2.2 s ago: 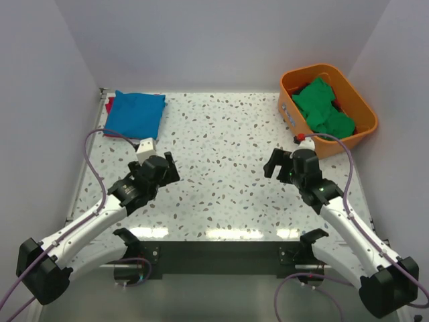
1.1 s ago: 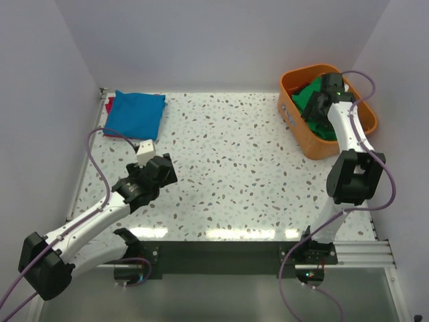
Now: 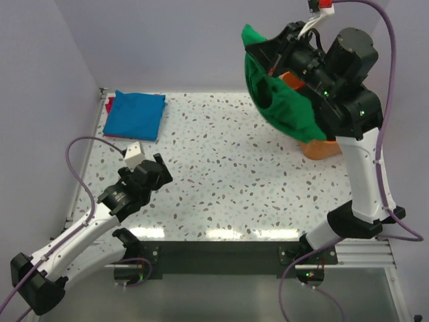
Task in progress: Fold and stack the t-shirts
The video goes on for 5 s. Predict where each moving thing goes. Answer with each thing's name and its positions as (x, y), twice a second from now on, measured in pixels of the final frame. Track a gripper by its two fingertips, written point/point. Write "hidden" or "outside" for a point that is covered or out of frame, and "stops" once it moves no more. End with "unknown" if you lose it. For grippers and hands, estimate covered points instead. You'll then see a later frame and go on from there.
green t-shirt: (282, 101) (203, 145) (206, 171) (212, 176) (212, 176) (212, 176) (212, 176) (212, 176) (212, 176) (218, 144) (214, 144)
robot's left gripper: (143, 179)/(166, 170) (139, 184)/(161, 173) (139, 189)/(161, 178) (144, 180)/(165, 169) (153, 171)/(166, 165) (164, 166)/(164, 166) (151, 168)/(158, 164) (151, 176)/(161, 171) (158, 171)/(158, 171) (122, 118)/(122, 118) (53, 112)/(53, 112)
robot's right gripper: (249, 44)/(250, 44) (207, 71)/(207, 71) (263, 144)/(284, 148) (238, 142)/(260, 139) (226, 137)/(246, 132) (236, 140)/(237, 140) (249, 122)/(249, 122) (254, 129)/(254, 129) (260, 125)/(260, 125) (304, 98)/(304, 98) (375, 83)/(375, 83)

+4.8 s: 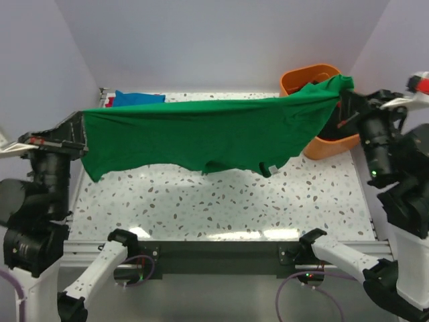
green t-shirt: (212, 133) (217, 166) (217, 178) (214, 179) (214, 179) (215, 179) (224, 178) (227, 175) (226, 171) stops
robot's left gripper: (78, 110)/(78, 110) (50, 118)/(50, 118) (135, 140)/(153, 129) (131, 147)/(151, 135) (143, 153)/(162, 141) (155, 147)/(174, 138) (164, 137)/(183, 131) (169, 126)/(187, 121) (169, 123)/(188, 118) (159, 129)/(181, 123) (136, 195)/(157, 183)
robot's right gripper: (344, 87)/(344, 87) (403, 82)/(403, 82) (275, 83)/(278, 83) (253, 102)/(277, 102) (241, 142)/(263, 141) (255, 156)/(276, 157) (267, 154)/(288, 156) (272, 152)/(294, 153) (270, 144)/(291, 145) (258, 146)/(281, 145) (260, 153)/(281, 153)

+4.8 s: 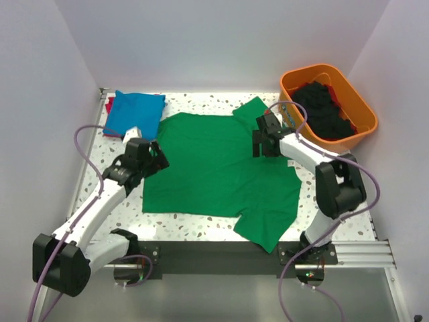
green t-shirt: (225, 169) (225, 168) (226, 167) (226, 166) (226, 166) (226, 166) (226, 166) (225, 163) (225, 156) (225, 149) (225, 148)
robot's left gripper: (144, 170)/(165, 160) (135, 203)/(155, 189) (140, 216)/(158, 201) (146, 213)/(152, 208) (148, 209)/(149, 208) (149, 208)/(149, 208) (149, 208)/(149, 208) (151, 203)/(151, 203) (157, 179)/(157, 179) (155, 164)/(155, 164) (144, 168)/(158, 152)
robot's right gripper: (260, 154)/(282, 154) (259, 145)/(280, 146) (258, 138)/(278, 139) (260, 130)/(281, 131) (252, 170)/(276, 168) (255, 235)/(276, 226) (263, 244)/(269, 241) (270, 222)/(270, 222) (271, 175)/(271, 175) (270, 148)/(270, 148) (262, 140)/(273, 139)

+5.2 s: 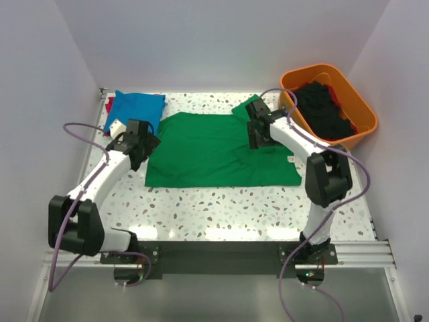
green t-shirt: (225, 148) (225, 149) (225, 156) (221, 174) (220, 177) stops
robot's left gripper: (139, 162)/(154, 144) (160, 172)/(176, 157) (156, 183)/(172, 169) (149, 206)/(165, 190) (148, 162)/(168, 150) (166, 126)/(185, 131) (164, 136)/(176, 140) (171, 140)/(171, 140) (173, 143)/(173, 143) stops
robot's right gripper: (259, 147)/(280, 145) (251, 164)/(272, 163) (256, 182)/(277, 183) (264, 208)/(287, 211) (256, 165)/(280, 167) (242, 134)/(265, 133) (246, 128)/(267, 128) (243, 124)/(264, 124) (241, 122)/(261, 124) (246, 122)/(255, 123) (254, 129)/(255, 129)

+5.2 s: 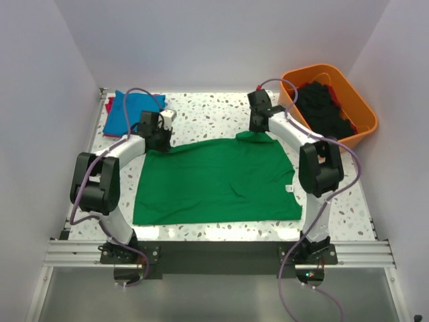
green t-shirt: (219, 181) (217, 188) (217, 191) (217, 194) (218, 195) (218, 195) (218, 195) (218, 195) (217, 195) stops
robot's left gripper: (170, 147)/(170, 147) (165, 160)/(165, 160) (163, 169)/(163, 169) (160, 175)/(160, 175) (141, 198)/(162, 189) (145, 182)/(165, 170) (151, 186)/(172, 176) (126, 203)/(144, 187) (134, 201)/(154, 190) (116, 210)/(133, 196) (147, 183)/(167, 170)
robot's right gripper: (257, 129)/(257, 129) (266, 149)/(266, 149) (272, 159)/(272, 159) (271, 169)/(272, 169) (269, 189)/(280, 191) (255, 178)/(278, 181) (248, 186)/(270, 189) (250, 186)/(272, 188) (252, 186)/(273, 188) (254, 187)/(276, 189) (254, 180)/(276, 183)

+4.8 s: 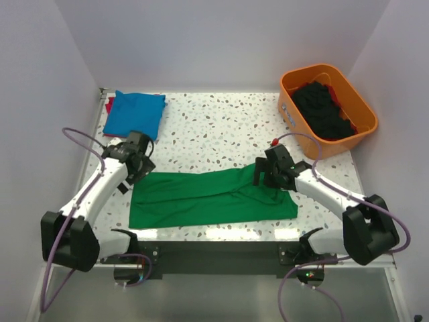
green t-shirt: (214, 197) (214, 197) (206, 183) (215, 169) (221, 170) (221, 170) (221, 170) (221, 171) (221, 172) (221, 166) (222, 153)
robot's left gripper: (128, 189)/(146, 173) (156, 200)/(178, 192) (161, 207)/(182, 197) (206, 207)/(225, 197) (226, 211)/(247, 202) (211, 197)/(234, 191) (174, 219)/(193, 215) (191, 223)/(192, 223) (193, 227)/(193, 227) (195, 220)/(195, 220) (205, 178)/(205, 178)
robot's right gripper: (255, 182)/(277, 185) (250, 189)/(272, 192) (235, 151)/(255, 151) (218, 116)/(236, 116) (209, 113)/(226, 113) (215, 100)/(233, 100) (240, 181)/(261, 181) (244, 218)/(263, 219) (242, 233)/(246, 233) (242, 219)/(243, 219) (242, 179)/(242, 179)

